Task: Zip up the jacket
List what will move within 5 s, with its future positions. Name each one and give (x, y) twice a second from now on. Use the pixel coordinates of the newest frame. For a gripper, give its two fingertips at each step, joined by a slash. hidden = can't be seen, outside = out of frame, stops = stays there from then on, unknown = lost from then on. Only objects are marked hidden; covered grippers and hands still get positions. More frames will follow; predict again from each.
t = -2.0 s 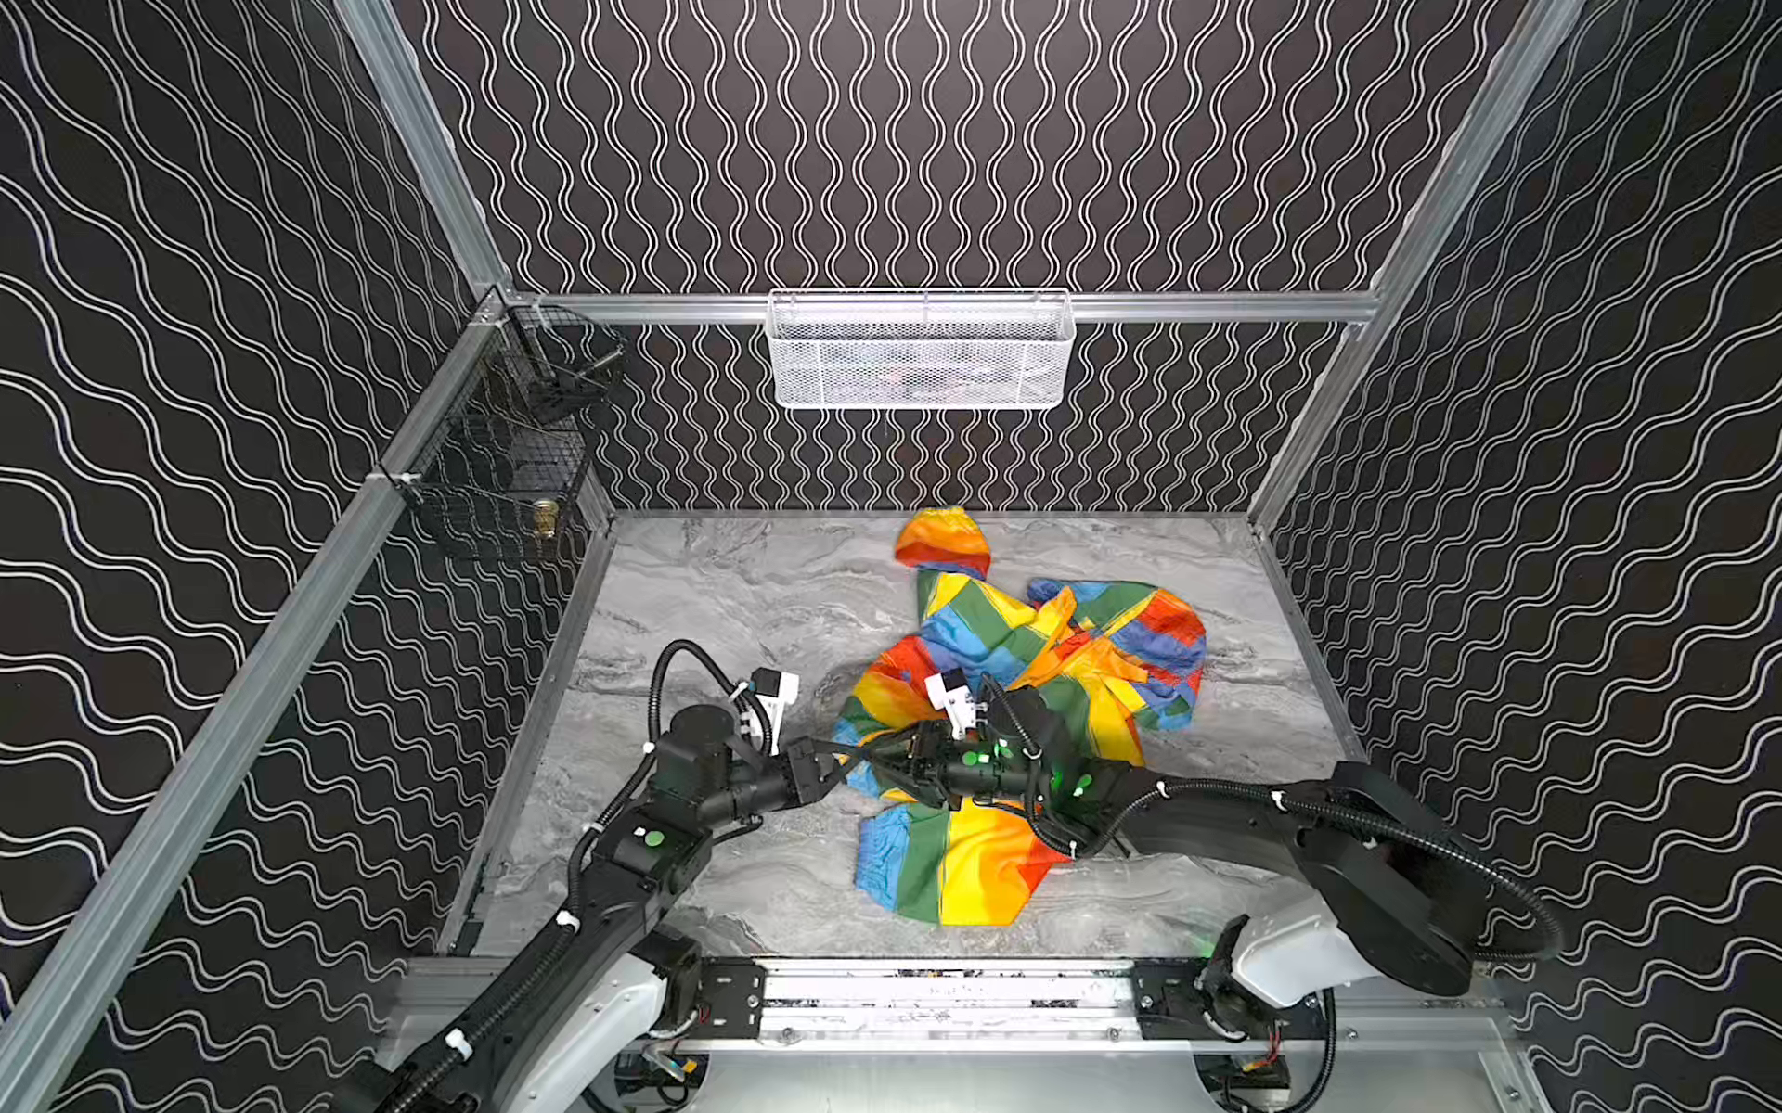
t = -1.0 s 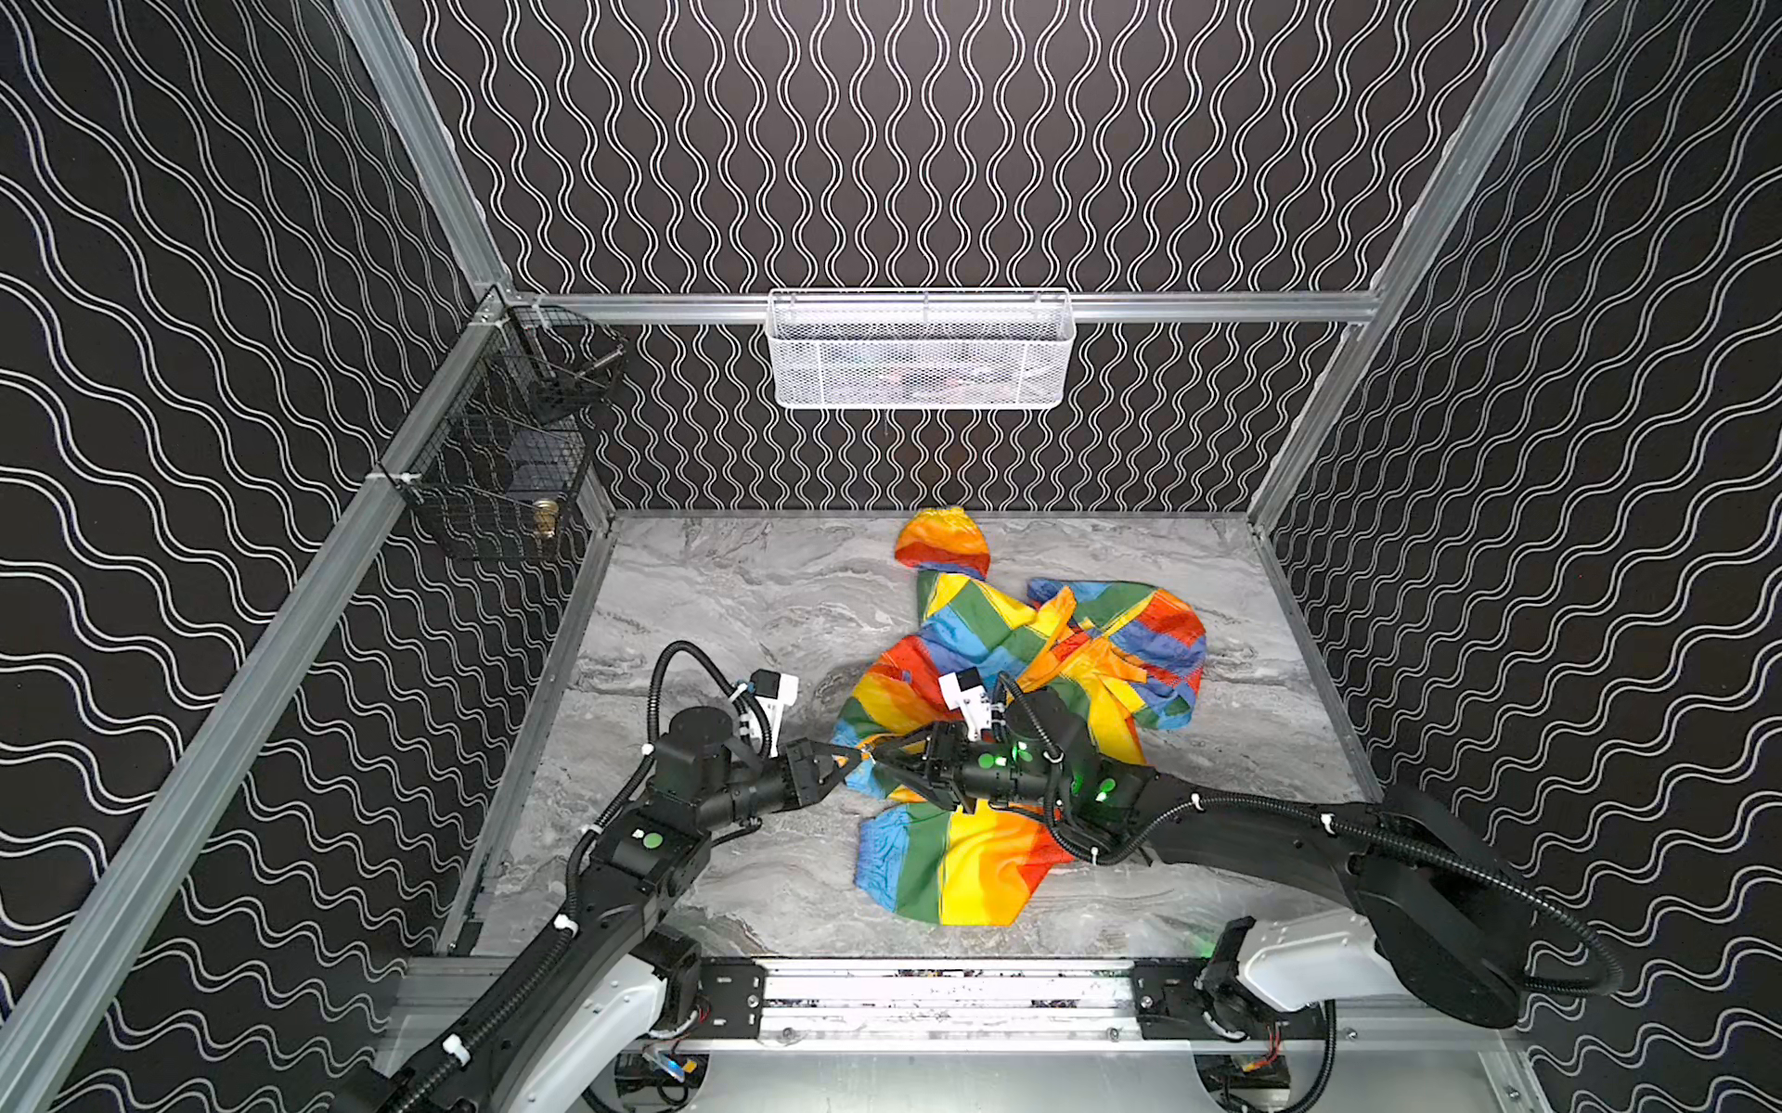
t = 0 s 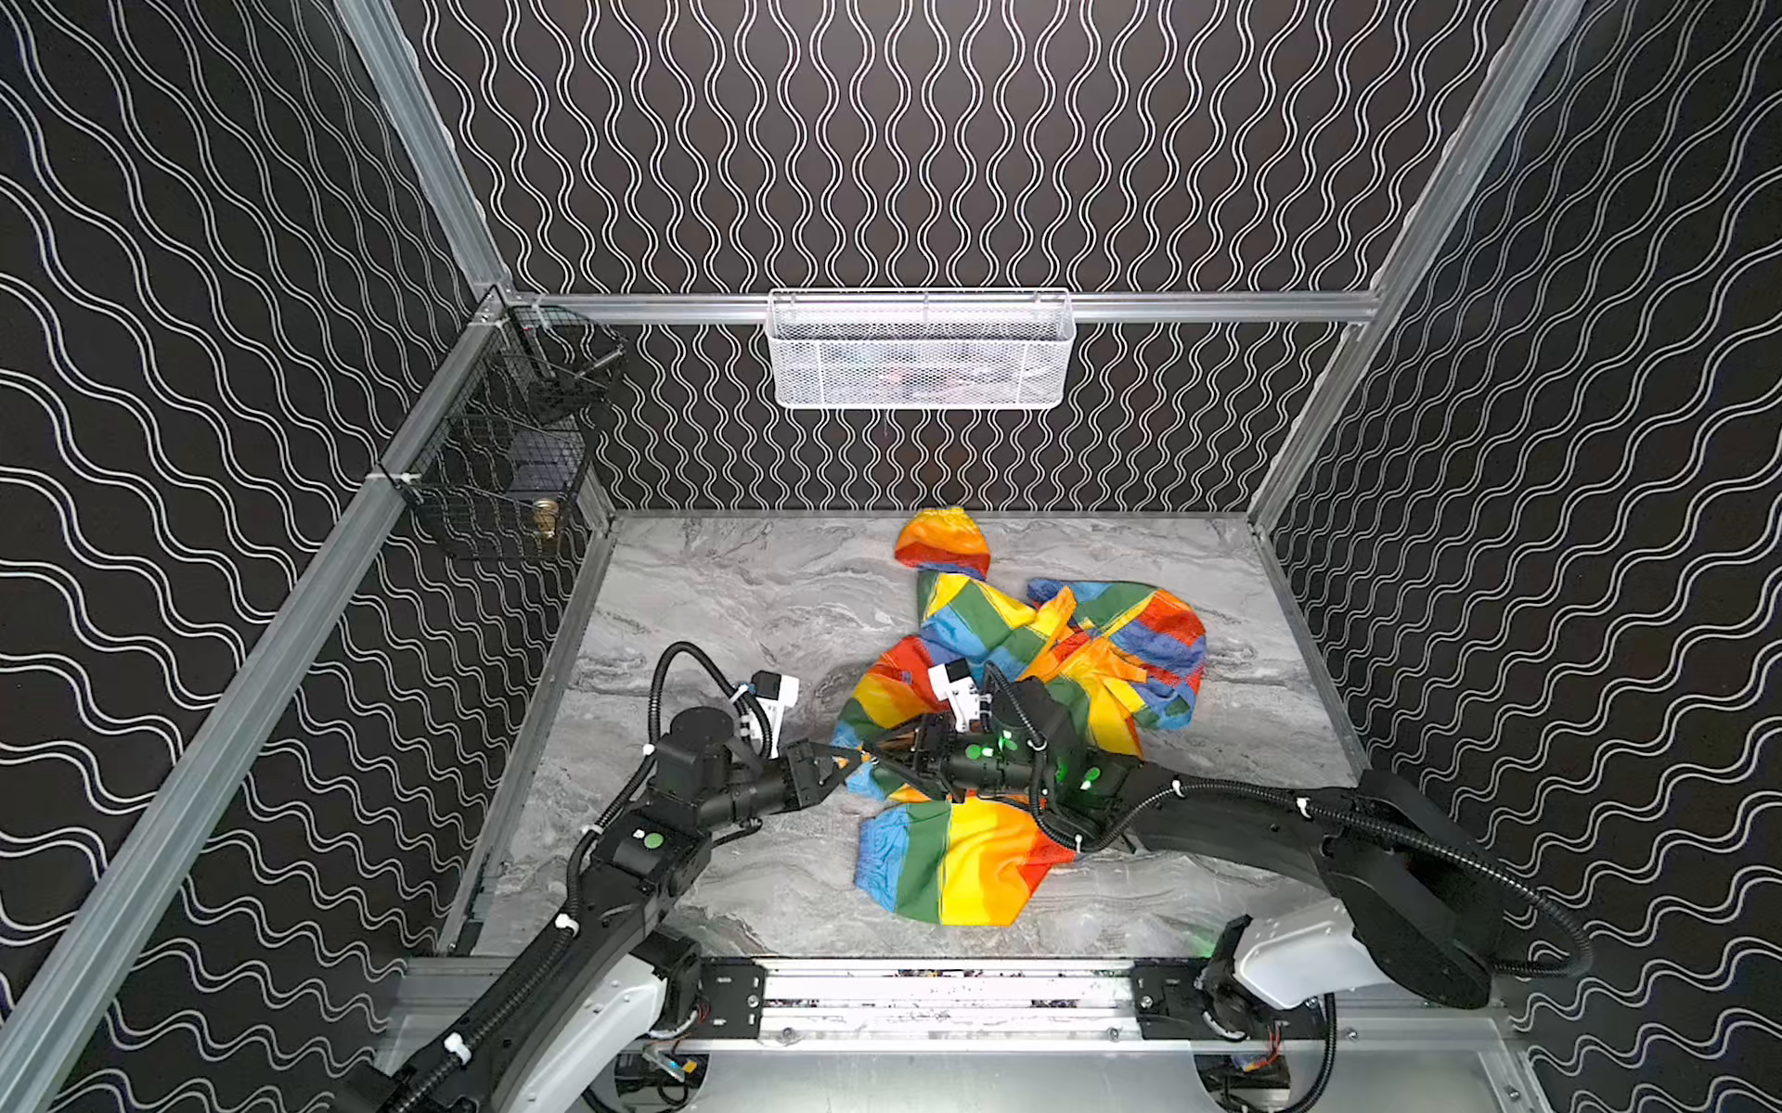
right gripper: (866, 743)/(869, 757) (864, 745)/(866, 757) (863, 748)/(864, 757) (870, 745)/(870, 754) (880, 739)/(880, 747) (893, 734)/(893, 742) (910, 727)/(910, 736) (920, 724)/(920, 732) (937, 715)/(937, 723) (980, 689)/(980, 698) (970, 700)/(970, 709)

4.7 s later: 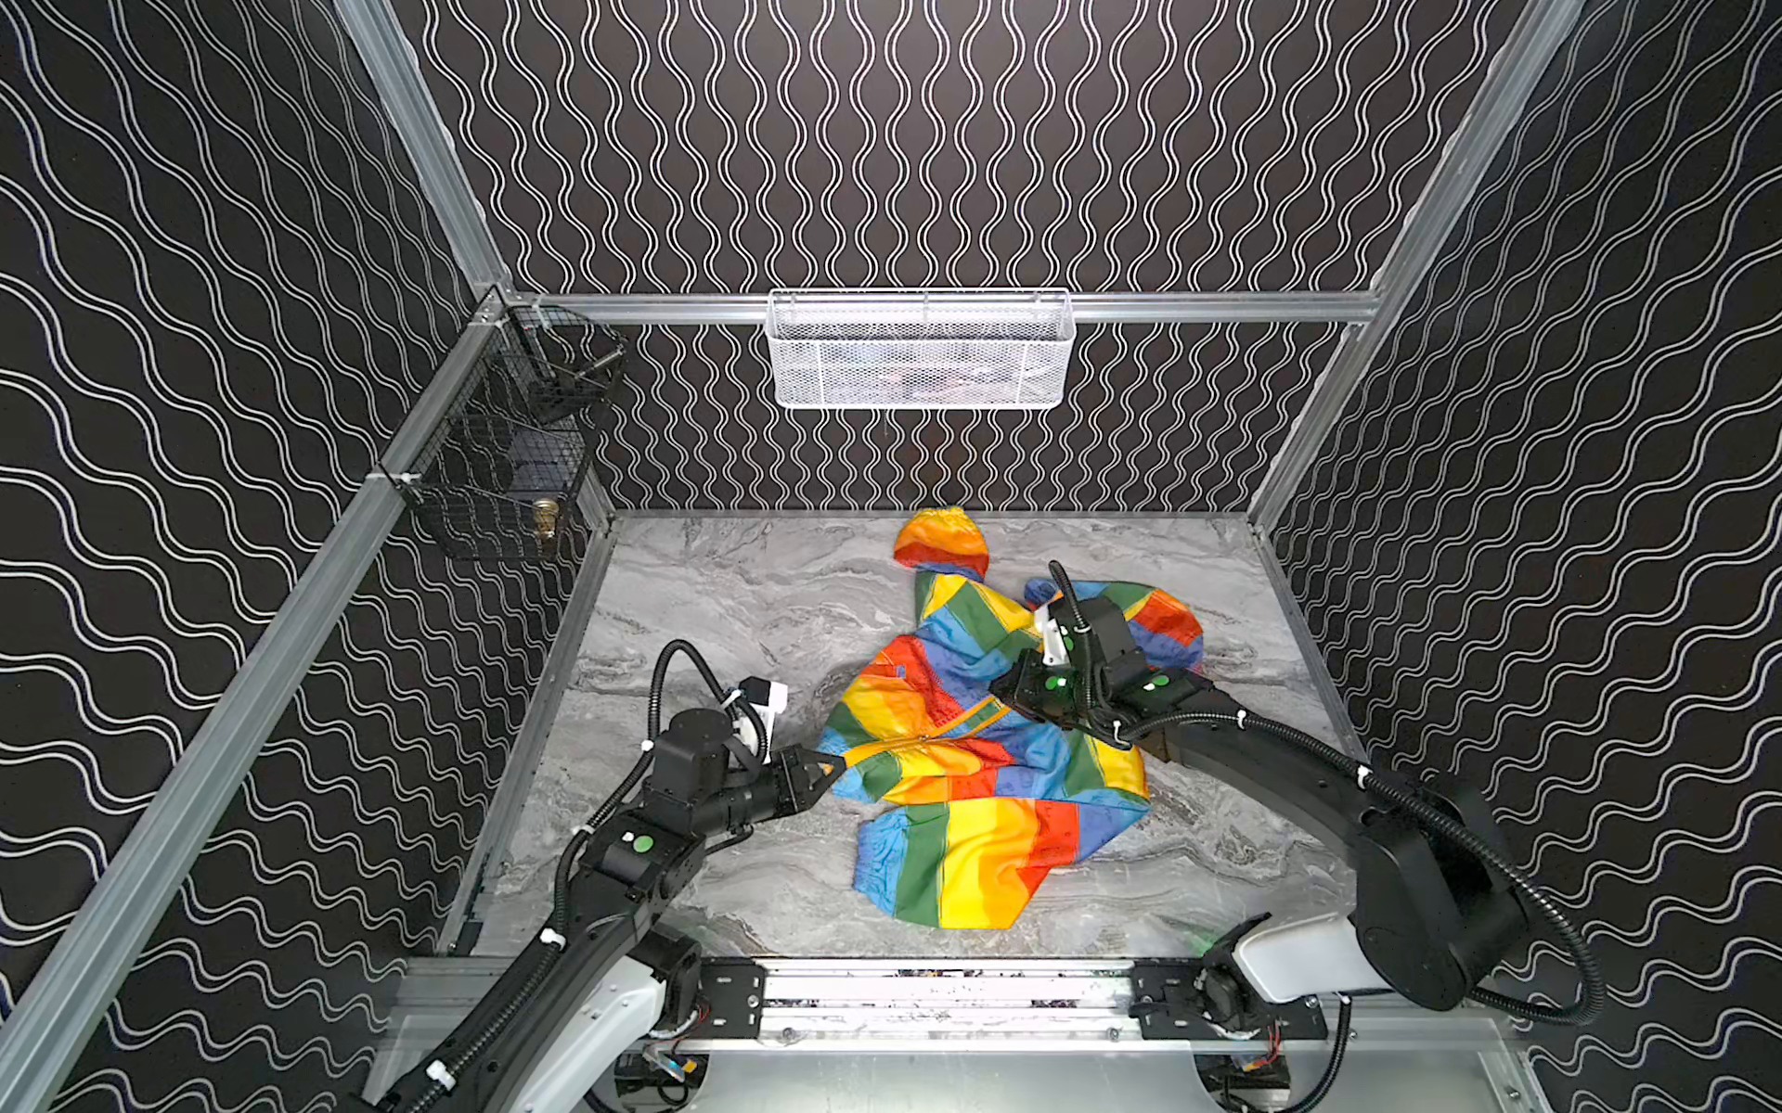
rainbow striped jacket: (1008, 723) (1000, 729) (991, 735) (989, 737) (986, 740) (986, 741) stops
left gripper: (844, 760)/(844, 768) (837, 793)/(837, 801) (830, 826)/(830, 835) (830, 828)/(830, 836) (830, 829)/(830, 837) (831, 829)/(831, 838) (832, 829)/(832, 838) (830, 830)/(830, 838) (813, 832)/(813, 843) stops
right gripper: (991, 684)/(991, 693) (955, 711)/(956, 719) (919, 737)/(922, 746) (914, 746)/(917, 756) (909, 755)/(911, 766) (909, 755)/(911, 765) (910, 753)/(912, 762) (911, 751)/(914, 760) (913, 751)/(916, 760) (901, 761)/(908, 781) (897, 767)/(903, 789)

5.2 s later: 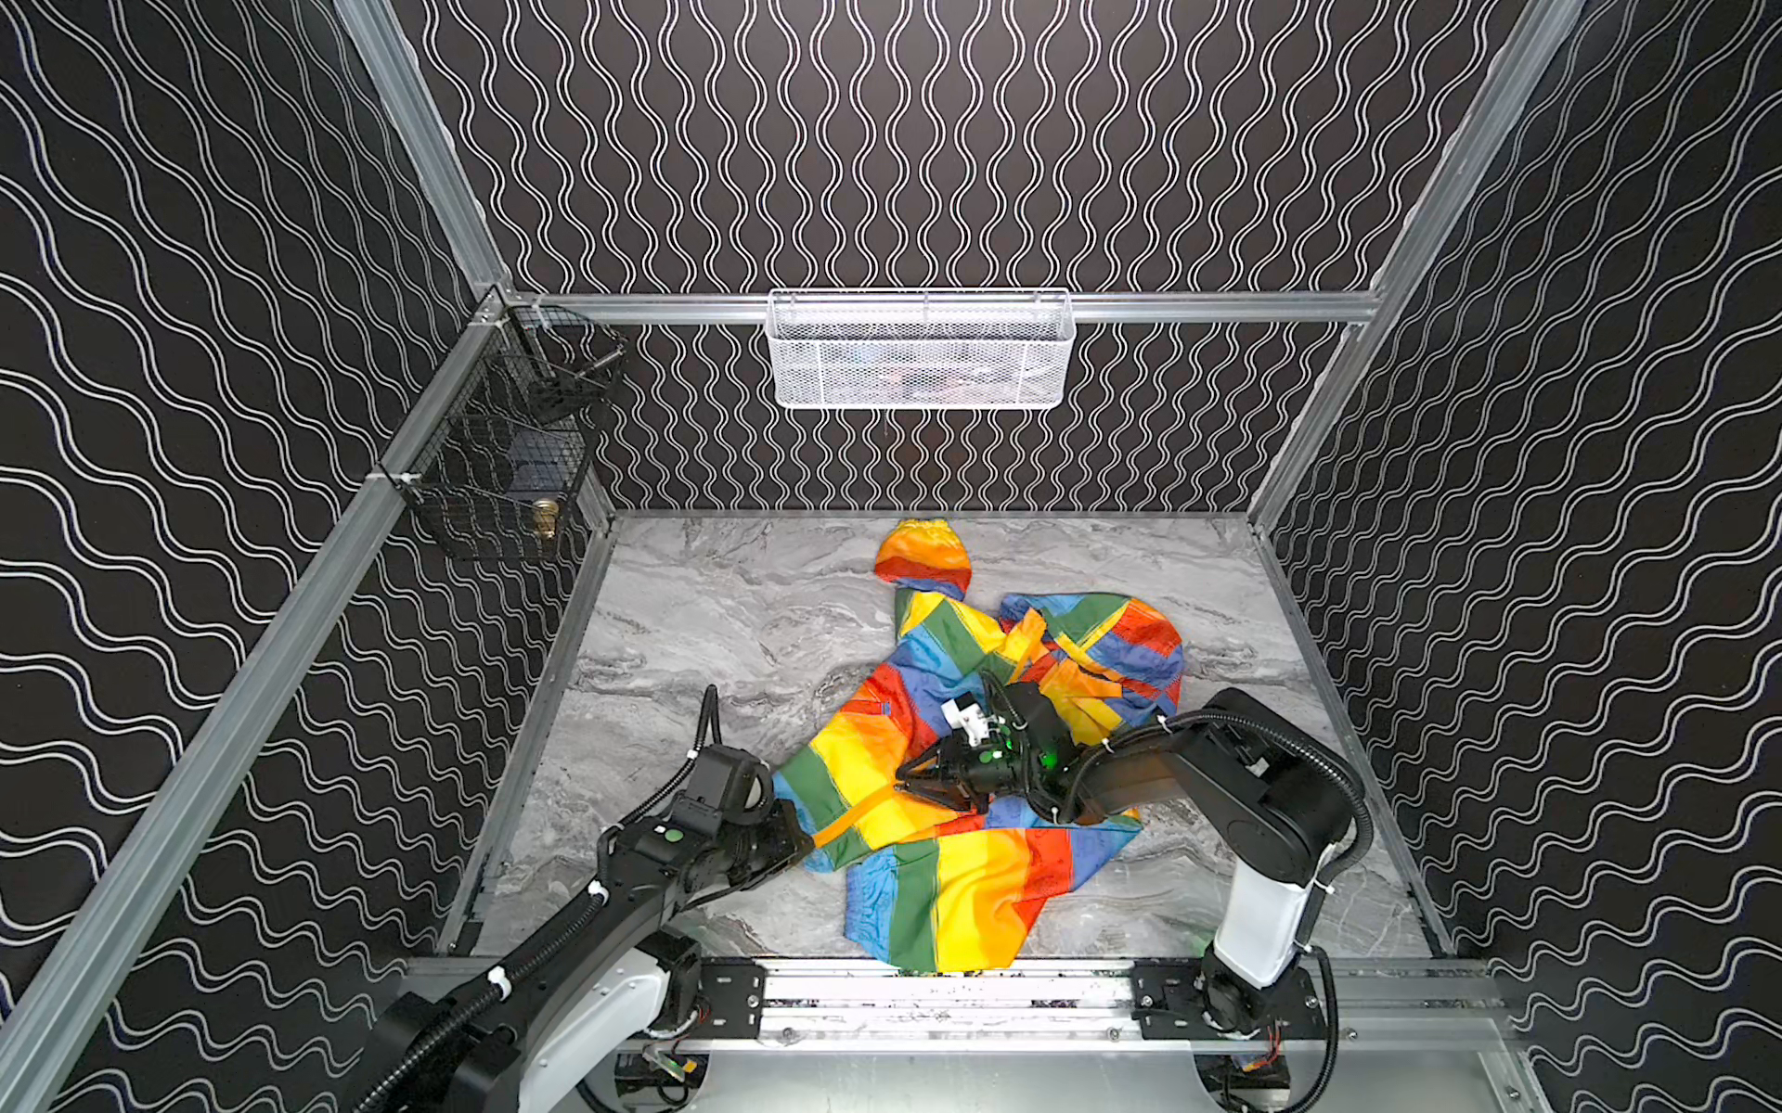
rainbow striped jacket: (977, 751) (977, 751) (977, 751) (979, 751) (978, 743) (972, 729) (961, 710) (947, 607) (954, 640) (957, 660) (956, 661)
left gripper: (813, 840)/(813, 849) (813, 840)/(813, 849) (813, 838)/(813, 846) (815, 797)/(815, 805) (810, 759)/(810, 768) (794, 729)/(794, 740) (769, 679)/(769, 690) (780, 515)/(780, 526) (778, 650)/(778, 662) (770, 698)/(771, 722) (755, 613)/(757, 668)
right gripper: (897, 768)/(902, 787) (897, 768)/(900, 777) (899, 771)/(902, 779) (947, 710)/(950, 718) (1001, 655)/(1003, 663) (1052, 615)/(1055, 623) (1091, 582)/(1094, 593) (1139, 493)/(1139, 504) (1127, 612)/(1128, 624) (1136, 661)/(1135, 681) (1178, 604)/(1166, 643)

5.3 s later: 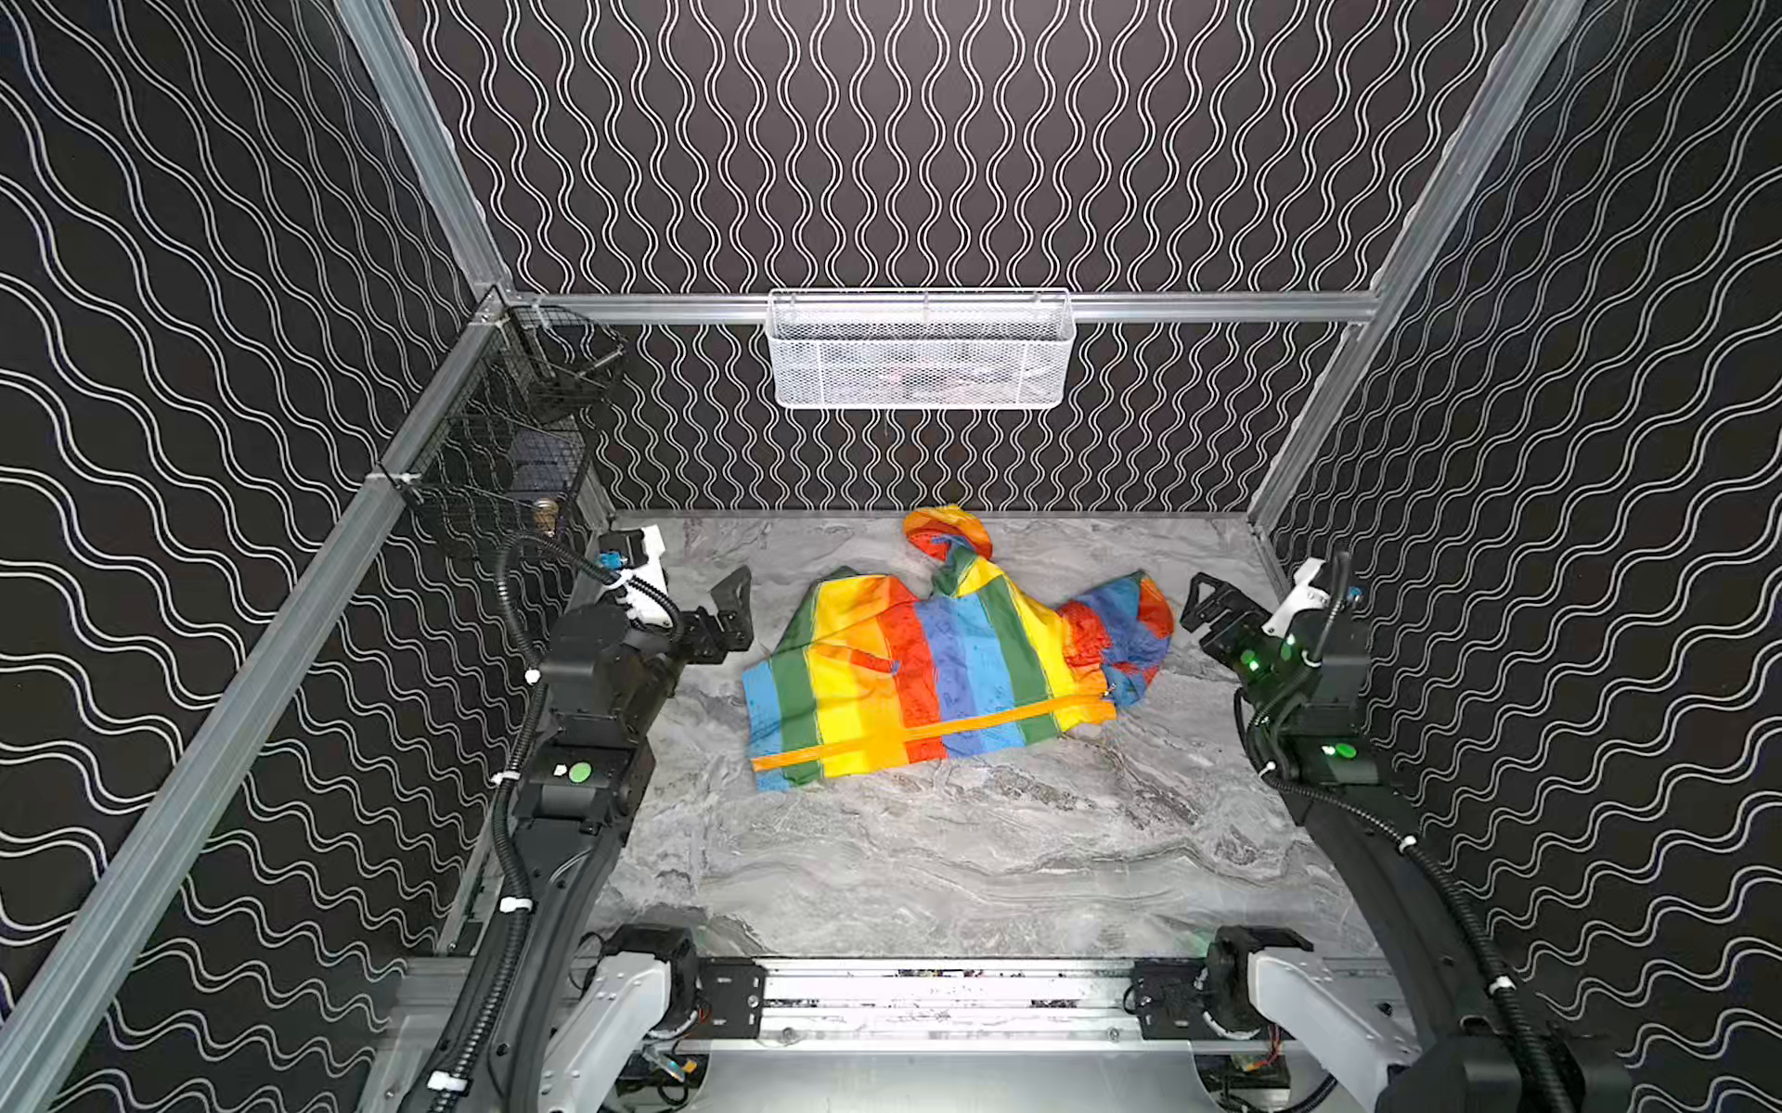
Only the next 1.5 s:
left gripper: (746, 568)/(749, 640) (746, 690)/(752, 743) (752, 676)/(757, 721) (754, 669)/(759, 713)
right gripper: (1200, 573)/(1183, 623) (1194, 679)/(1169, 721) (1172, 671)/(1153, 718) (1172, 655)/(1150, 702)

